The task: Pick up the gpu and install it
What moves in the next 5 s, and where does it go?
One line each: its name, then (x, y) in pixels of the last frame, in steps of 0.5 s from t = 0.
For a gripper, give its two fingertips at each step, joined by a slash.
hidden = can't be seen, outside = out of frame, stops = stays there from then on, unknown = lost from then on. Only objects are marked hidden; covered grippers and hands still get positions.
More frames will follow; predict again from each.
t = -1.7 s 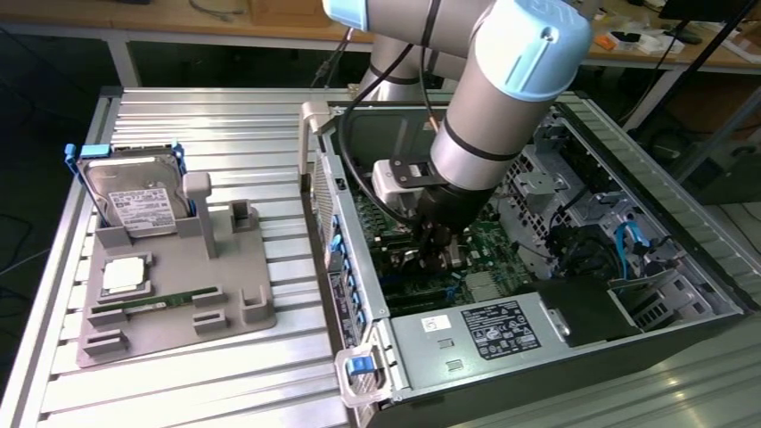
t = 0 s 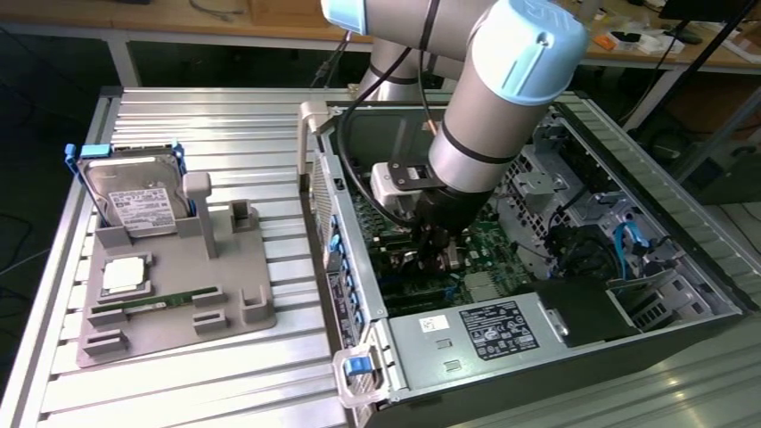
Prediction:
gripper: (411, 257)/(415, 268) (411, 257)/(415, 268) (410, 256)/(414, 268) (409, 252)/(416, 272) (411, 249)/(418, 268) (413, 245)/(420, 264) (414, 241)/(421, 261) (416, 237)/(423, 257) (417, 238)/(423, 253) (420, 244)/(420, 247) (420, 245)/(420, 246)

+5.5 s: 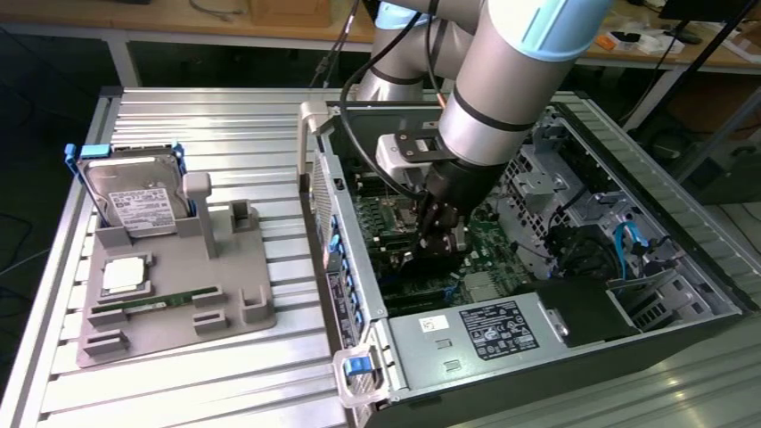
gripper: (420, 245)/(420, 246) (419, 245)/(419, 246) (404, 247)/(405, 248) (398, 245)/(398, 245) (398, 240)/(398, 240) (395, 238)/(396, 239) (390, 238)/(390, 238) (383, 237)/(383, 238) (376, 236)/(377, 236) (369, 236)/(369, 236) (368, 234)/(368, 234)

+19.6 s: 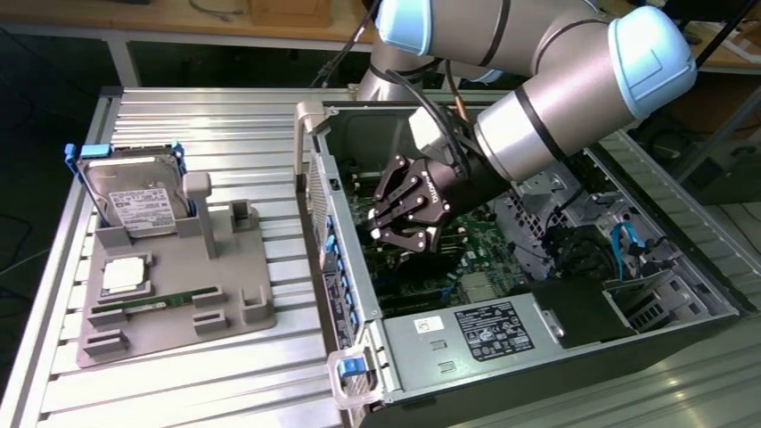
gripper: (360, 236)/(360, 236) (360, 237)/(360, 237) (359, 237)/(359, 238) (359, 240)/(359, 240) (359, 241)/(359, 241) (359, 241)/(359, 241) (359, 239)/(359, 239) (361, 232)/(361, 232) (363, 229)/(363, 229) (366, 225)/(366, 225) (361, 218)/(361, 219)

